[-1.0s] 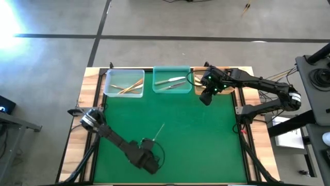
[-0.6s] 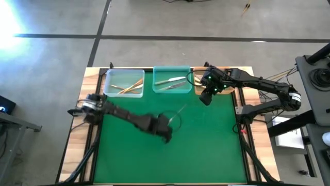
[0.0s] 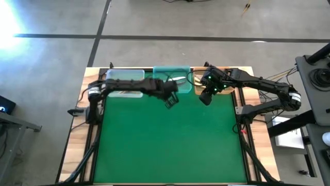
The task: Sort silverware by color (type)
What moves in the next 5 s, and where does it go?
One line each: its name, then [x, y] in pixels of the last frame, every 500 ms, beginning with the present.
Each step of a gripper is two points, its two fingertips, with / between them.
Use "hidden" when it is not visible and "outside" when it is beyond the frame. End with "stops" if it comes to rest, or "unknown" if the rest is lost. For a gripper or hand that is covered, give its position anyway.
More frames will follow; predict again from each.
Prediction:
robot's left gripper: [167, 94]/[168, 95] [160, 81]/[160, 82] [164, 79]/[164, 81] [157, 80]/[157, 82] [142, 72]/[143, 74] [127, 72]/[129, 73] [127, 76]/[128, 77] [124, 73]/[125, 74] [117, 70]/[119, 71] [114, 69]/[116, 71] [109, 69]/[110, 70]
robot's right gripper: [199, 96]/[201, 91] [199, 96]/[201, 91] [199, 96]/[201, 91] [199, 95]/[201, 91] [199, 95]/[201, 91] [199, 95]/[201, 91] [199, 95]/[201, 91] [203, 103]/[200, 96] [203, 101]/[199, 96] [210, 101]/[208, 95] [214, 109]/[212, 103]

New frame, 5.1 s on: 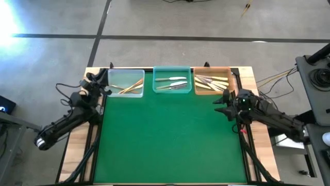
robot's left gripper: [107, 69]/[108, 70] [98, 69]/[99, 71] [100, 69]/[101, 70] [102, 69]/[103, 70] [104, 69]/[105, 70] [106, 69]/[107, 70] [108, 69]/[110, 70] [110, 69]/[112, 70] [113, 69]/[114, 70] [115, 70]/[117, 71] [117, 70]/[119, 71]
robot's right gripper: [214, 109]/[213, 103] [216, 102]/[216, 96] stops

